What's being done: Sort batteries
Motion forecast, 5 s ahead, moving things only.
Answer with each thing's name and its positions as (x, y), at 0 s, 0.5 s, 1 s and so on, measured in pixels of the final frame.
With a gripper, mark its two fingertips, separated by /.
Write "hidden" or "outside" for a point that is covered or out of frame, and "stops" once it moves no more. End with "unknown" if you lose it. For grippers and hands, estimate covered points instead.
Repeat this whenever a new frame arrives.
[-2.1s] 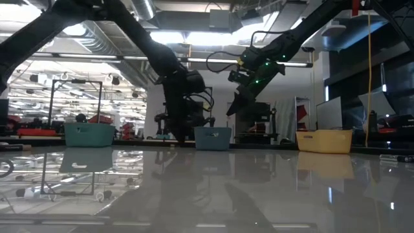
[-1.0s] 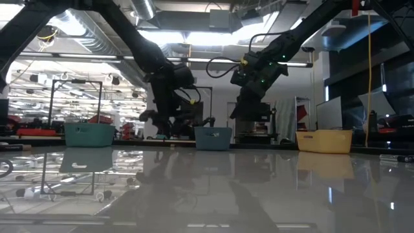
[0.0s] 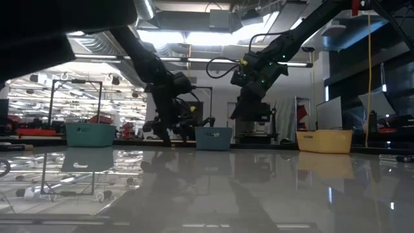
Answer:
robot's left gripper: (170, 147)/(183, 146) (167, 150)/(180, 150) (165, 149)/(179, 149) (163, 149)/(176, 150) (164, 149)/(175, 149) (160, 132)/(171, 134) (131, 101)/(139, 107) (96, 102)/(105, 109) (90, 122)/(100, 127) (94, 119)/(103, 123) (92, 108)/(103, 112)

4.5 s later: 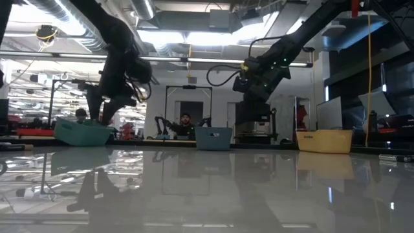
teal plastic bin: (83, 133) (83, 133) (84, 133) (88, 133) (91, 133) (96, 134) (101, 135) stops
robot's left gripper: (94, 119)/(103, 123) (92, 108)/(103, 112) (90, 112)/(104, 117) (90, 119)/(102, 124) (104, 135)/(104, 136) (118, 133)/(119, 133) (127, 117)/(127, 117) (144, 75)/(144, 75) (154, 65)/(154, 65) (115, 49)/(115, 49) (136, 19)/(136, 19)
robot's right gripper: (237, 121)/(235, 124) (237, 122)/(235, 125) (238, 123)/(236, 126) (238, 123)/(236, 126) (238, 123)/(236, 126) (238, 123)/(236, 126) (238, 123)/(236, 126) (227, 102)/(224, 104) (214, 54)/(199, 68) (286, 68)/(269, 91) outside

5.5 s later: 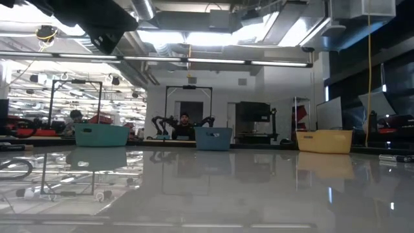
black and copper battery: hidden hidden hidden hidden (289, 129) (219, 94) (211, 118) hidden hidden hidden hidden
robot's left gripper: (135, 27)/(135, 27) (141, 30)/(141, 30) (154, 41)/(154, 41) (172, 58)/(172, 58) (166, 85)/(166, 85) (167, 84)/(167, 84) (166, 88)/(166, 88) (162, 98)/(162, 98) (171, 88)/(172, 87) (187, 83)/(189, 80) (186, 85)/(189, 82)
robot's right gripper: outside outside outside outside (265, 132)/(264, 132) (216, 93)/(217, 93) (211, 119)/(212, 120) (217, 119)/(220, 121) (283, 87)/(286, 88) (375, 127)/(384, 126) (405, 145)/outside

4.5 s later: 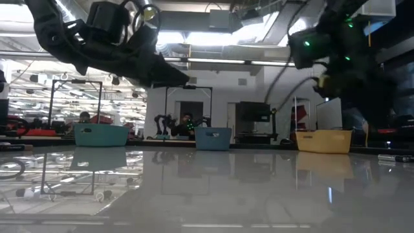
silver battery: (391, 158) (391, 158) (390, 158) (382, 158) (362, 157) (344, 157) (326, 157) (289, 135) (287, 104) hidden hidden
black and silver battery: (402, 159) (402, 159) (401, 159) (393, 158) (373, 158) (356, 157) (342, 157) (325, 157) (310, 156) (296, 156) (282, 155)
robot's left gripper: (187, 83)/(189, 80) (186, 85)/(189, 82) (186, 85)/(189, 83) (186, 85)/(189, 83) (186, 85)/(189, 82) (186, 85)/(189, 82) (186, 85)/(189, 82) (185, 87)/(188, 85) (183, 94)/(186, 91) stops
robot's right gripper: (375, 127)/(384, 126) (405, 145)/outside outside (413, 166)/outside (367, 138)/(367, 138) (332, 140)/(341, 141) (324, 167)/(333, 165) (287, 136)/(288, 136) (287, 105)/(287, 104) (310, 130)/(311, 129) (319, 140)/(325, 138)

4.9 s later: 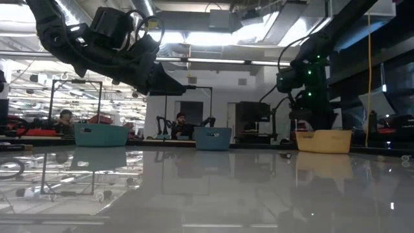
black and silver battery: (285, 155) (269, 155) (252, 155) (233, 155) (227, 154) (219, 145) (195, 119) (165, 83) (159, 70) (156, 64) (155, 63)
robot's left gripper: (183, 94)/(186, 92) (184, 94)/(186, 91) (183, 95)/(185, 92) (184, 94)/(186, 91) (184, 94)/(186, 91) (165, 103)/(171, 102) (135, 100)/(143, 99) (150, 87)/(151, 81) (146, 77)/(137, 82) (151, 53)/(144, 63) (159, 58)/(151, 70)
robot's right gripper: (320, 139)/(324, 138) (307, 131)/(314, 129) (257, 114)/(265, 116) (227, 139)/(240, 143) (221, 168)/(232, 168) (221, 152)/(223, 151) (181, 121)/(182, 121) (161, 76)/(161, 77) (161, 66)/(161, 68) (160, 61)/(159, 63) (159, 60)/(159, 62)

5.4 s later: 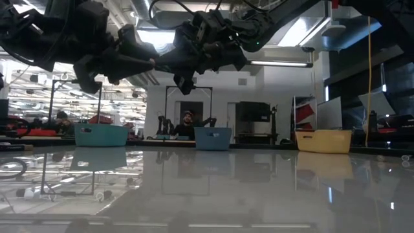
black and silver battery: (155, 63) (155, 63) (154, 65) (149, 76) (144, 79) (139, 81) (137, 81) (143, 74) (150, 67) (154, 63) (154, 63)
robot's left gripper: (159, 59)/(153, 67) (157, 62)/(156, 64) (157, 63)/(156, 65) (156, 75)/(156, 76) (116, 105)/(117, 106) (105, 116)/(111, 117) (145, 79)/(149, 76) (156, 65)/(157, 61) stops
robot's right gripper: (159, 60)/(159, 62) (160, 59)/(159, 61) (160, 59)/(159, 64) (177, 76)/(176, 89) (188, 75)/(187, 86) (199, 64)/(198, 75) (299, 83)/(301, 88) (403, 131)/(410, 122) (353, 130)/(370, 128) (362, 152)/(383, 150) (370, 162)/(374, 162)

